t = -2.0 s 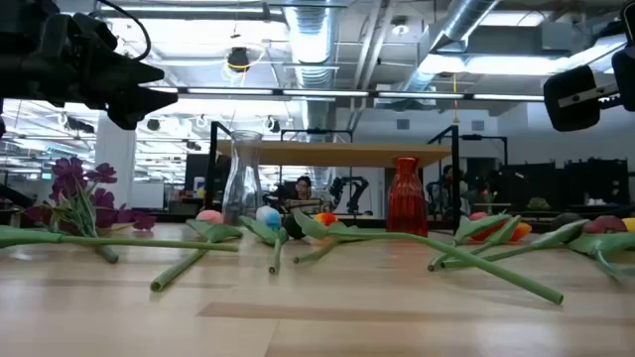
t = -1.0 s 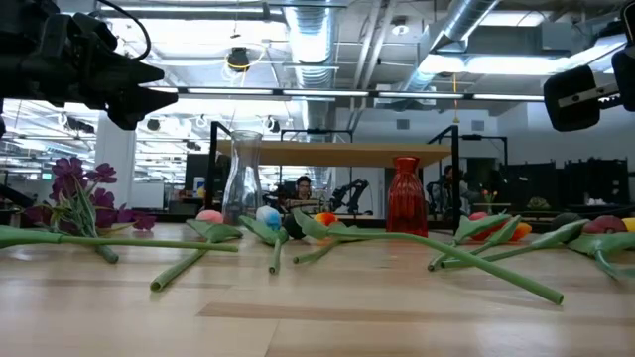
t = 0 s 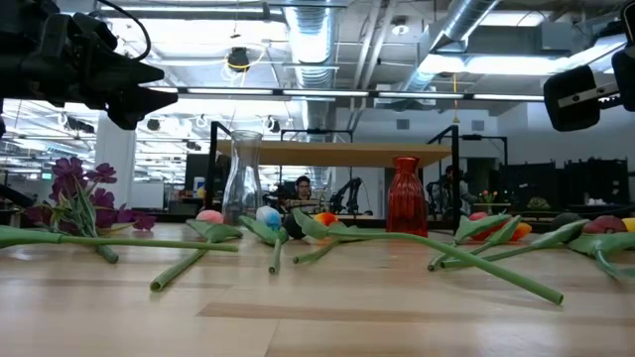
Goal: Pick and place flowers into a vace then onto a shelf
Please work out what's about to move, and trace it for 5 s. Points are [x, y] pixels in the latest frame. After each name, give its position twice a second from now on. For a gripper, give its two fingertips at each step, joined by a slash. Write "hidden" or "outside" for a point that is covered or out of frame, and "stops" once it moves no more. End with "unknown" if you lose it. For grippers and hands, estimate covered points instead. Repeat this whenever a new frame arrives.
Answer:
robot's right gripper: outside outside outside outside [620, 66]/[620, 66] outside outside [516, 18]/[516, 18] [467, 6]/[467, 6] [459, 58]/[458, 58] [365, 80]/[361, 98]

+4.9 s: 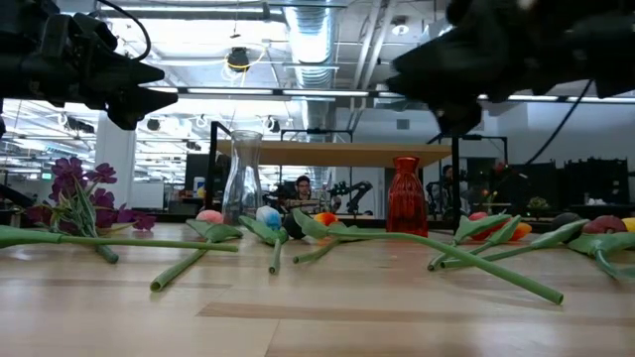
robot's left gripper: [176, 99]/[163, 78] [176, 99]/[163, 78] [177, 99]/[163, 78] [177, 99]/[163, 78] [177, 99]/[164, 78] [177, 99]/[164, 78] [177, 99]/[163, 79] [142, 72]/[93, 40] [145, 82]/[97, 54] [149, 89]/[106, 62] [150, 89]/[106, 62]
robot's right gripper: [387, 71]/[381, 88] [344, 160]/[345, 172] [345, 193]/[351, 203] [335, 169]/[341, 184] [351, 197]/[354, 207] [354, 195]/[358, 207] [357, 197]/[361, 209] [357, 197]/[361, 209] [358, 197]/[362, 210] [363, 200]/[366, 212] [373, 198]/[374, 215]

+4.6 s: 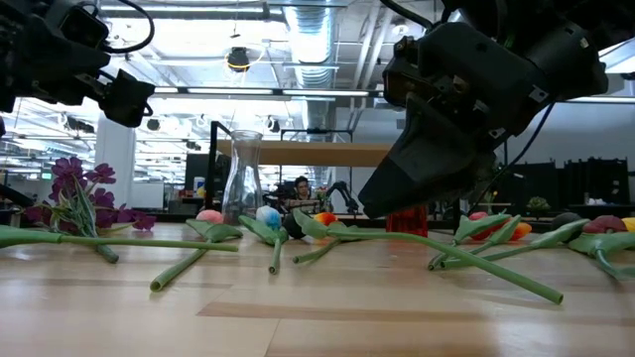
black tulip: [405, 246] [405, 246] [405, 246] [405, 246] [405, 246] [405, 246] [389, 258] [384, 258] [395, 256] [414, 254] [422, 254]
robot's left gripper: [149, 89]/[106, 62] [150, 89]/[106, 62] [150, 89]/[106, 62] [151, 90]/[109, 63] [151, 90]/[109, 63] [151, 90]/[109, 63] [152, 87]/[110, 60] [156, 89]/[116, 63] stops
robot's right gripper: [363, 200]/[366, 213] [370, 198]/[372, 214] [362, 197]/[365, 209] [356, 203]/[360, 213] [358, 195]/[361, 205] [346, 172]/[355, 186] [313, 267]/[328, 272] [315, 262]/[328, 265] [335, 253]/[344, 254] [345, 227]/[353, 229] [359, 232]/[370, 233]

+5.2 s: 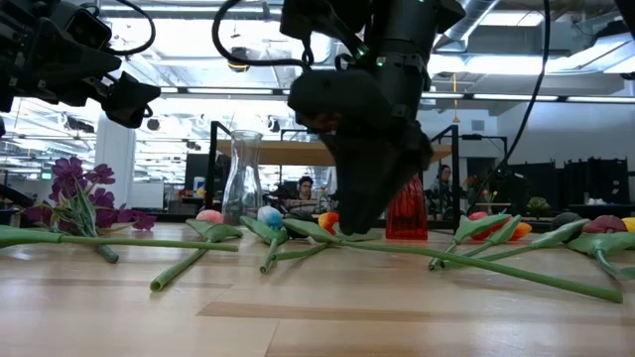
black tulip: [422, 254] [422, 254] [413, 251] [397, 242] [371, 196] [297, 46] [256, 6] [236, 22] [235, 37] [238, 46] [237, 46]
blue and white tulip: [268, 233] [268, 233] [246, 232] [210, 231] stops
robot's right gripper: [347, 229]/[358, 231] [348, 236]/[359, 237] [362, 261]/[371, 260] [369, 263]/[370, 263] [365, 201]/[365, 201] [273, 12]/[273, 12] outside [233, 13]/[233, 13] [231, 28]/[232, 28] [234, 37]/[234, 38] [232, 36]/[232, 36]

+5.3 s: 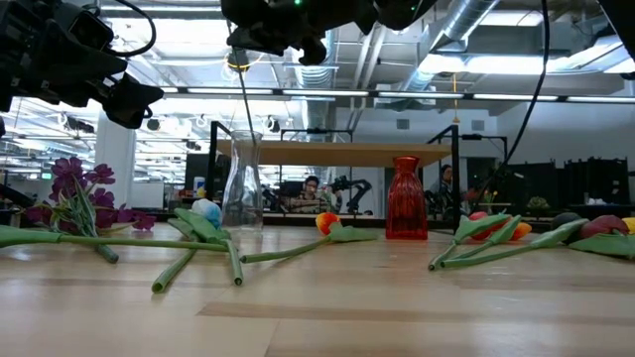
black tulip: [238, 50] [238, 50] [233, 103] [234, 123] stops
robot's left gripper: [160, 91]/[125, 65] [160, 91]/[125, 65] [160, 91]/[125, 65] [160, 91]/[125, 65] [161, 83]/[127, 58] [145, 35]/[93, 0] [144, 34]/outside [144, 34]/outside [144, 34]/outside [148, 39]/[99, 6] [150, 42]/[103, 9]
robot's right gripper: [232, 41]/[232, 41] [232, 41]/[232, 42] [229, 41]/[235, 45] [227, 43]/[236, 48] [207, 4]/[216, 12] [206, 48]/[214, 54] [364, 162]/[365, 161] [381, 153]/[382, 152] [219, 77]/[230, 88] [201, 151]/[213, 159] [203, 212]/[216, 216]

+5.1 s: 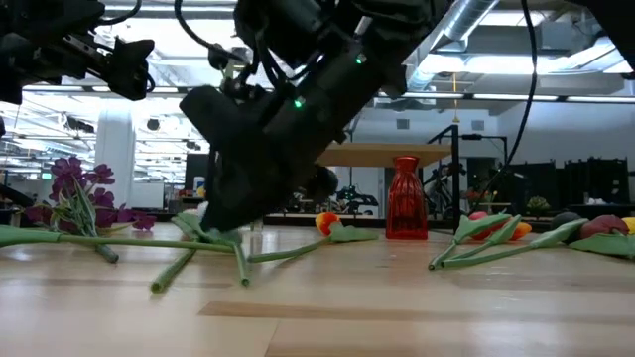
blue and white tulip: [217, 237] [210, 231] [218, 232] [217, 234] [217, 234] [217, 234] [215, 234] [221, 234] [240, 230] [246, 214] [246, 205]
orange tulip: [321, 239] [322, 239] [328, 238] [328, 238] [328, 238] [328, 238] [328, 238] [336, 237] [351, 236] stops
robot's right gripper: [205, 220]/[218, 224] [203, 246]/[217, 249] [217, 207]/[218, 207] [220, 141]/[222, 143] [216, 159]/[235, 169] [201, 200]/[227, 208] [196, 236]/[219, 241] [209, 249]/[216, 250] [212, 245]/[212, 245] [211, 208]/[211, 208] [207, 163]/[207, 163]

